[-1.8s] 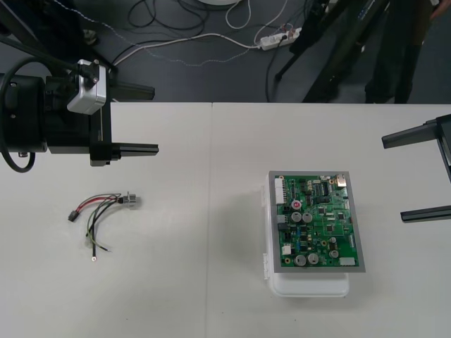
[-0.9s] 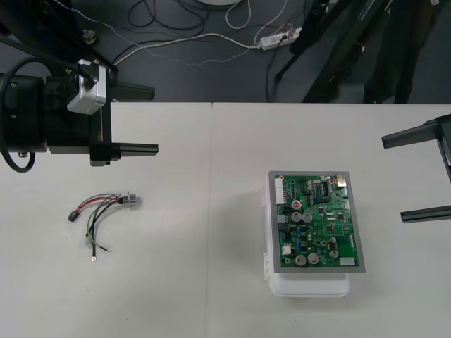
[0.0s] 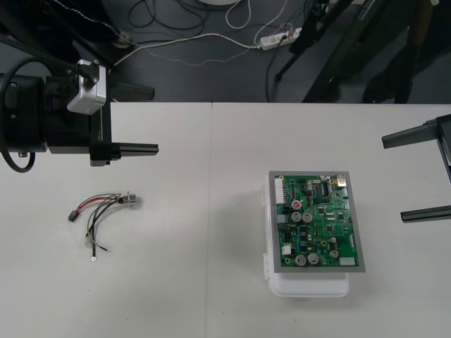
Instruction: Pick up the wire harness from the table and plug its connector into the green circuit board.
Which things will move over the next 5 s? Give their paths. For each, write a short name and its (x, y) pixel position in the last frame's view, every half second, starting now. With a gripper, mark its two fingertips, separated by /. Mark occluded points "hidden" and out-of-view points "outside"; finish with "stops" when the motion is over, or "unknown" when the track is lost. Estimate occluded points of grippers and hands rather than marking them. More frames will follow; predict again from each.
robot's left gripper: (155, 150)/(153, 102) (155, 150)/(153, 102) (155, 150)/(153, 102) (155, 150)/(153, 102) (156, 161)/(155, 115) (138, 170)/(142, 124) (103, 186)/(125, 149) (84, 192)/(116, 185) (91, 192)/(121, 202) (82, 179)/(105, 203) (99, 177)/(116, 205)
robot's right gripper: (398, 210)/(382, 145) (398, 210)/(382, 145) (398, 210)/(382, 145) (397, 212)/(381, 148) (391, 227)/(374, 166) (410, 214)/(389, 152) (425, 206)/(405, 141) (417, 218)/(409, 145) (415, 232)/(407, 161) (397, 249)/(383, 179) (393, 253)/(377, 183)

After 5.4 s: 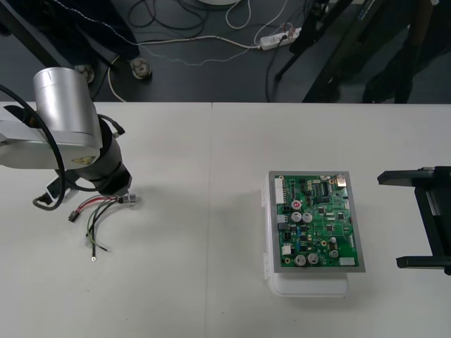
wire harness: (101, 215) (101, 215) (101, 215) (101, 215) (101, 215) (101, 215) (101, 214) (107, 205) (111, 182) (95, 158) (83, 142)
robot's left gripper: (100, 168)/(116, 194) (106, 180)/(116, 206) (115, 189)/(124, 215) (120, 186)/(130, 211) (114, 193)/(124, 218) (117, 193)/(126, 216) (122, 198)/(127, 209) (125, 190)/(130, 200) (129, 158)/(138, 165) (105, 123)/(116, 125) (78, 108)/(87, 103)

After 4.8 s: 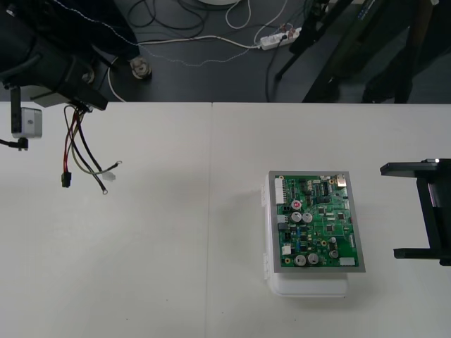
wire harness: (84, 146) (82, 137) (111, 156) (166, 160) (222, 164) (268, 177) (285, 180) (289, 184) (298, 200) (304, 213) (304, 215)
robot's left gripper: (92, 111)/(102, 110) (69, 117)/(78, 101) (96, 140)/(102, 124) (155, 174)/(158, 154) (191, 195)/(193, 175) (238, 224)/(241, 203) (258, 250)/(260, 232) (262, 259)/(265, 245) (267, 277)/(271, 263) (275, 299)/(278, 283) (275, 299)/(278, 283)
robot's right gripper: (395, 244)/(383, 171) (395, 244)/(383, 171) (394, 244)/(382, 172) (393, 244)/(382, 172) (411, 236)/(396, 161) (416, 208)/(399, 124) (396, 204)/(362, 116) (353, 182)/(313, 108) (345, 163)/(305, 85) (328, 200)/(277, 121) (335, 197)/(280, 114)

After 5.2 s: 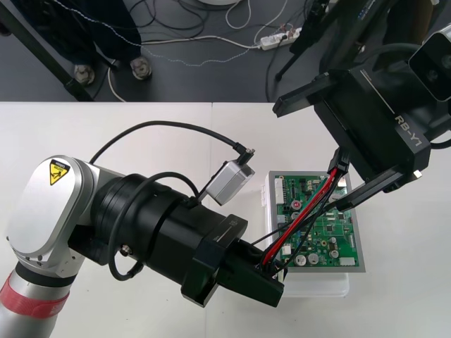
wire harness: (303, 215) (297, 215) (287, 206) (277, 197) (268, 189) (283, 194) (289, 198) (277, 192) (264, 181) (259, 176) (259, 174)
robot's left gripper: (274, 300)/(278, 285) (271, 302)/(276, 286) (271, 302)/(276, 286) (268, 306)/(275, 283) (236, 273)/(252, 226) (185, 230)/(201, 180) (181, 207)/(195, 159) (206, 174)/(204, 122) (241, 196)/(238, 127) (270, 199)/(266, 126) (277, 192)/(273, 132)
robot's right gripper: (337, 196)/(281, 112) (322, 181)/(290, 134) (309, 166)/(303, 156) (310, 167)/(303, 158) (309, 164)/(303, 154) (324, 172)/(318, 163) (345, 193)/(340, 184) (308, 178)/(306, 170) (291, 155)/(291, 147) (288, 154)/(287, 146) (287, 154)/(286, 146)

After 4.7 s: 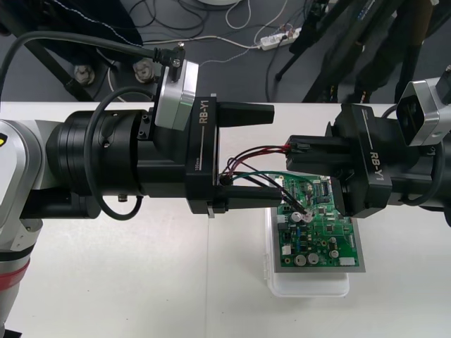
wire harness: (259, 175) (260, 174) (261, 172) (261, 171) (261, 172) (262, 172) (259, 172) (238, 172) (200, 166) (190, 188) (190, 210)
robot's left gripper: (275, 199)/(271, 126) (276, 179)/(274, 142) (277, 173)/(275, 143) (280, 167)/(279, 150) (280, 159)/(280, 157) (280, 158)/(280, 156) (281, 157)/(280, 155) (254, 148)/(254, 147) (198, 157)/(198, 156) (179, 181)/(179, 180) (186, 208)/(186, 207)
robot's right gripper: (287, 154)/(287, 145) (287, 154)/(286, 146) (287, 154)/(286, 146) (287, 155)/(286, 146) (286, 155)/(286, 147) (287, 168)/(284, 136) (290, 193)/(284, 121) (335, 235)/(315, 169) (361, 215)/(343, 155) (391, 200)/(379, 144) (411, 204)/(399, 151)

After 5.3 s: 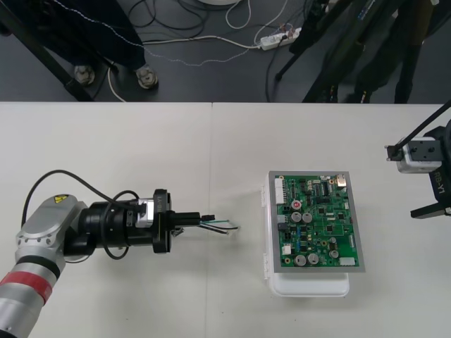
wire harness: (199, 224) (221, 223) (237, 225) (243, 226) (245, 226) (248, 227) stops
robot's left gripper: (196, 223)/(196, 222) (221, 221)/(221, 220) (238, 227)/(238, 226) (245, 228)/(245, 227) (249, 228)/(249, 226) (251, 231)/(251, 230) (252, 233)/(253, 232) stops
robot's right gripper: (413, 208)/(402, 158) (416, 223)/(403, 175) (404, 235)/(393, 188) (398, 250)/(385, 204) (384, 246)/(373, 201) (376, 249)/(366, 204) (369, 247)/(361, 202) (359, 243)/(352, 198) (358, 240)/(351, 196) stops

